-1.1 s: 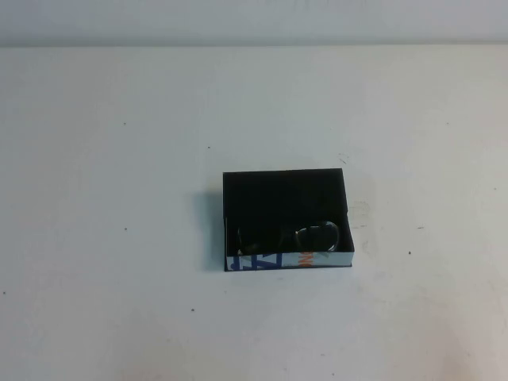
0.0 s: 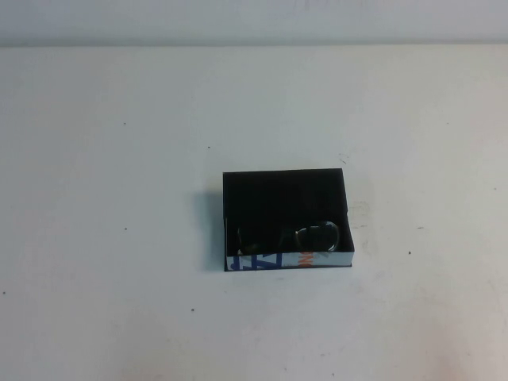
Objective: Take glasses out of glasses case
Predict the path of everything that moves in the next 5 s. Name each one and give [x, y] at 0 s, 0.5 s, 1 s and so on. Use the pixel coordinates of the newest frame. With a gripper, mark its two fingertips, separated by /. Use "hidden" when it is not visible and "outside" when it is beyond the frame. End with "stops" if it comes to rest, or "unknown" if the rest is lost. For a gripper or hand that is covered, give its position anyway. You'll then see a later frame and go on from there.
black-framed glasses: [288, 239] [288, 239] [288, 239] [289, 242] [290, 245] [291, 248] [289, 248] [349, 125] [447, 260] [441, 274] [439, 271]
robot's right gripper: outside outside [456, 234]/[456, 234] [319, 248]/[319, 224] [294, 247]/[293, 227] [285, 250]/[285, 230] [288, 250]/[288, 239] [347, 134]/[353, 132] [443, 265]/[450, 266] [437, 273]/[444, 274] [439, 221]/[467, 224]

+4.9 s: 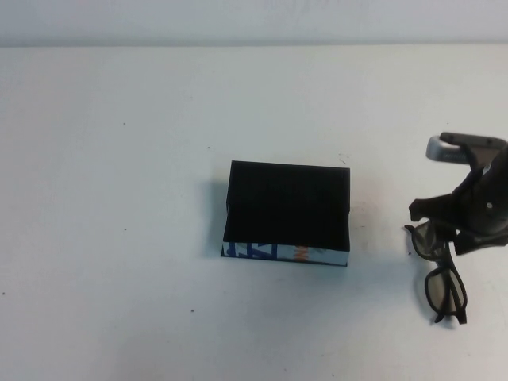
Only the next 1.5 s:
robot's right gripper: [431, 254]/[458, 257] outside outside outside

